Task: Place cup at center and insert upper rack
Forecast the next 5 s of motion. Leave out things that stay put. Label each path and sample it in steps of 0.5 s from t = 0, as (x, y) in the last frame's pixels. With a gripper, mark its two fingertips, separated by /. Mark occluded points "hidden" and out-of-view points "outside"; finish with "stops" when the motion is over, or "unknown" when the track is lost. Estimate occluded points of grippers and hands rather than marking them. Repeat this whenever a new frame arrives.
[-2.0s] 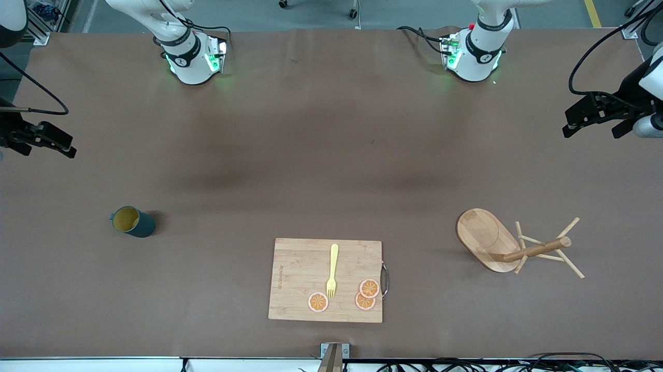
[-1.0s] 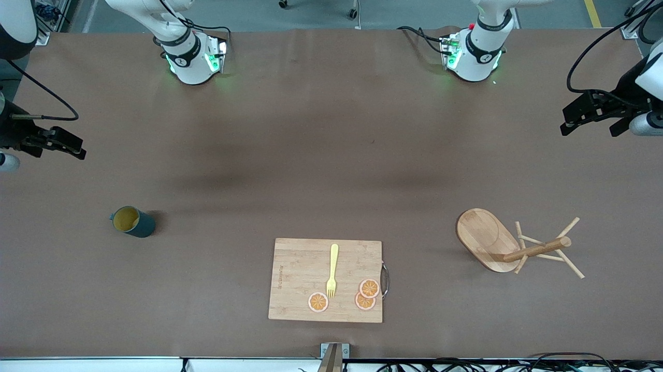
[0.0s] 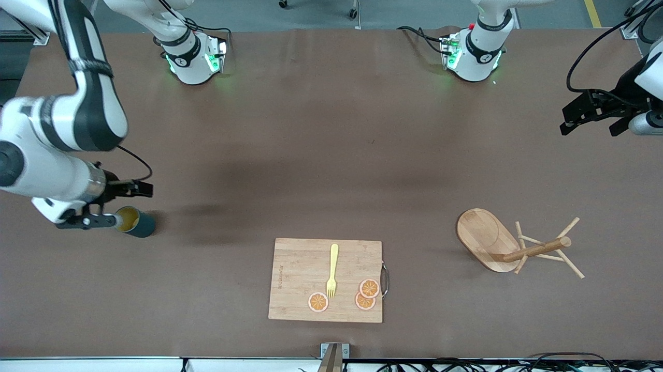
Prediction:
teal cup with yellow interior: (134, 221) (134, 221) (134, 221) (137, 221) (167, 213) (216, 200) hidden hidden (351, 152) stops
robot's right gripper: (116, 195)/(150, 194) (134, 205)/(163, 204) (129, 213)/(157, 214) (141, 214)/(157, 215) (153, 212)/(154, 212) (208, 195)/(209, 194) (290, 174)/(291, 173) (334, 156)/(335, 155) (358, 144)/(359, 143) (361, 149)/(362, 148) (358, 153)/(374, 151)

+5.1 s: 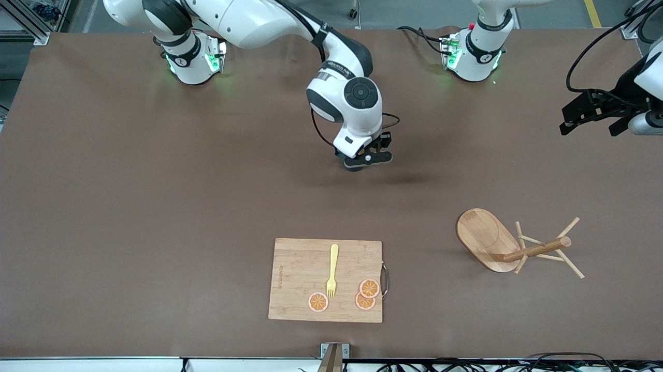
robot's left gripper: (563, 132)/(608, 133) (534, 121)/(581, 126) (437, 90)/(481, 92) (352, 79)/(391, 76) (327, 88)/(362, 85) (313, 101)/(343, 98) (315, 110)/(342, 109) (323, 123)/(348, 122) (317, 125)/(342, 128) (316, 132)/(340, 135) (317, 137)/(338, 141)
robot's right gripper: (357, 152)/(375, 150) (288, 176)/(323, 180) (161, 224)/(193, 233) (68, 218)/(103, 227) (5, 187)/(47, 193) (6, 176)/(48, 179) (20, 164)/(61, 166) (30, 155)/(70, 156) stops

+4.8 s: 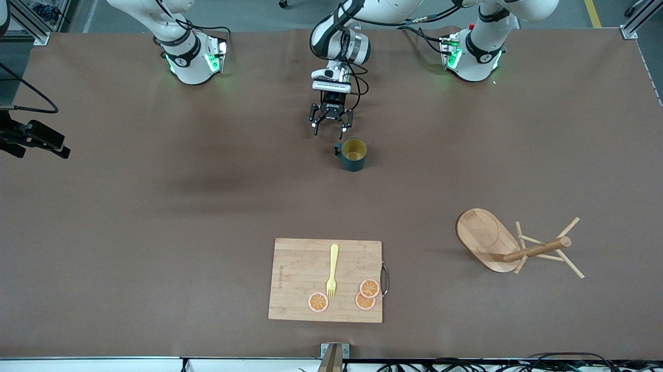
teal cup with yellow interior: (352, 154) (352, 154) (352, 154) (351, 152) (344, 154) (340, 160) (335, 166) (340, 172) (364, 178) (397, 185) (429, 191)
robot's left gripper: (316, 135)/(339, 139) (318, 140)/(339, 144) (318, 146)/(339, 150) (316, 151)/(335, 154) (326, 157)/(327, 157) (323, 162)/(324, 162) (313, 170)/(314, 170) (314, 175)/(316, 175) (331, 185)/(332, 184) (367, 197)/(368, 196) (415, 207)/(415, 206)

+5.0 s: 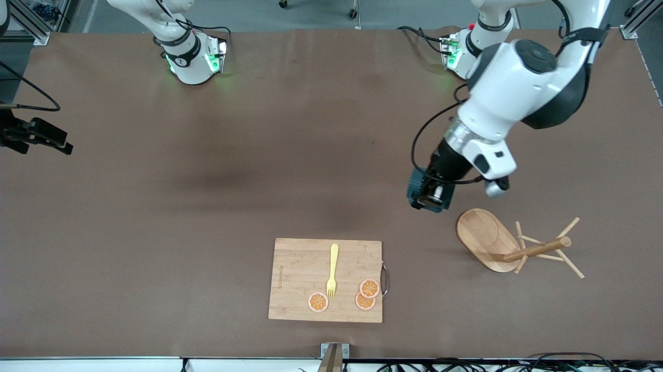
teal cup with yellow interior: (429, 191) (464, 201) (488, 210) (497, 218) (505, 225) (512, 231) (516, 234) (519, 237) stops
robot's left gripper: (415, 207)/(415, 206) (458, 223)/(457, 221) (485, 231)/(484, 229) (494, 242)/(494, 240) (504, 252)/(503, 250) (515, 256)/(514, 254) (517, 258)/(516, 257) (523, 261)/(521, 257) (547, 279)/(531, 253) (557, 264)/(556, 237) (566, 217)/(593, 205)

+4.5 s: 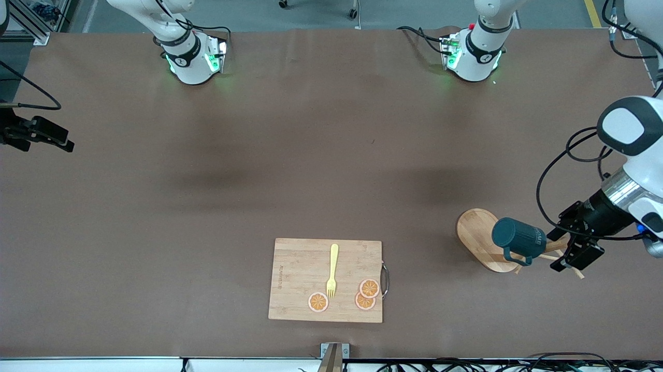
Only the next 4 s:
robot's left gripper: (556, 267)/(553, 240) (565, 221)/(590, 209) (571, 165)/(609, 162) (574, 145)/(616, 143) (564, 149)/(608, 152) (563, 162)/(607, 165) (566, 163)/(610, 165) (573, 153)/(618, 155) (574, 144)/(620, 146)

